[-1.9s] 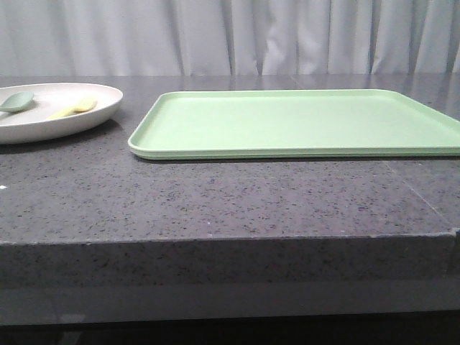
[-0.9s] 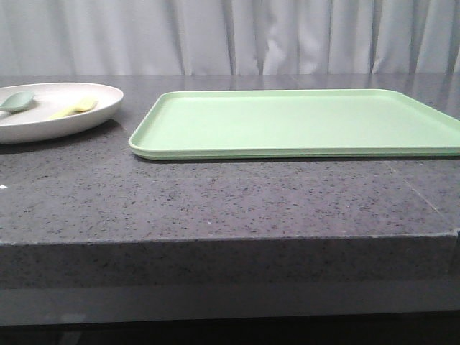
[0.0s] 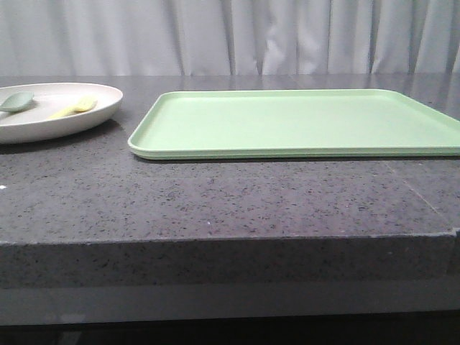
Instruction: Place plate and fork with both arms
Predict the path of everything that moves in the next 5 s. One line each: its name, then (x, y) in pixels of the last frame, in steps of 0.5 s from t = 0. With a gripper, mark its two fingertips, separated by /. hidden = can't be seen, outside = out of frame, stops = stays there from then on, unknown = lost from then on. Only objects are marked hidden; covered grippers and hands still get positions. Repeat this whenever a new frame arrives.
pale pink plate: (32, 113) (32, 113) (32, 113) (32, 113) (32, 113) (32, 113) (31, 112) (30, 111) (51, 96) (114, 58) (179, 74)
yellow fork: (70, 111) (70, 111) (70, 111) (70, 111) (70, 111) (70, 111) (69, 110) (68, 108) (90, 95) (154, 61) (214, 75)
pale green spoon: (2, 107) (2, 107) (2, 107) (2, 107) (2, 107) (2, 107) (2, 107) (1, 106) (22, 90) (83, 49) (144, 67)
robot's left gripper: outside outside outside outside outside outside outside outside outside (23, 54)/(25, 52) (136, 73)/(138, 72)

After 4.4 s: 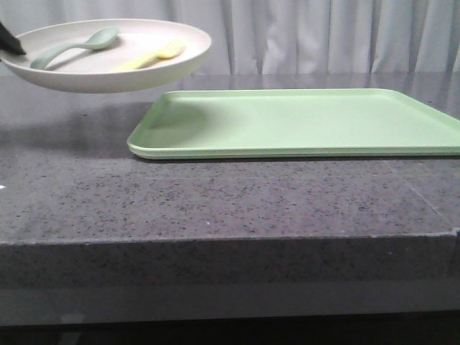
pale pink plate: (106, 56) (171, 72) (237, 88) (275, 100) (274, 106) (273, 110) stops
yellow fork: (147, 59) (207, 74) (267, 88) (301, 100) (300, 107) (300, 111) stops
pale green spoon: (75, 47) (137, 65) (199, 83) (235, 96) (234, 100) stops
robot's left gripper: (6, 62)/(8, 60) (127, 71)/(129, 69) (180, 101)/(182, 100) (198, 106)/(200, 105) (193, 116)/(195, 114) (181, 125)/(204, 110) (134, 38)/(169, 21) outside outside outside outside
robot's right gripper: outside outside outside outside outside outside outside outside outside (396, 21)/outside (314, 78)/(368, 80)

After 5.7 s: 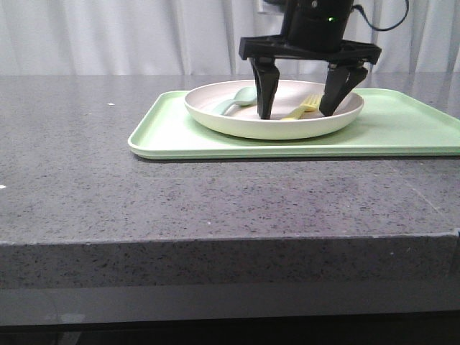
pale pink plate: (274, 110) (278, 110) (283, 110) stops
yellow fork: (300, 111) (305, 111) (301, 108) (306, 101) (371, 96) (433, 93) (416, 112) (412, 124) stops
robot's right gripper: (286, 114)/(334, 115) (302, 119)/(334, 119) (314, 119)/(322, 119) (318, 113)/(325, 113) (432, 7)/(441, 7) (454, 106)/outside (432, 121)/(440, 122) (422, 123)/(448, 126) (444, 84)/outside outside outside

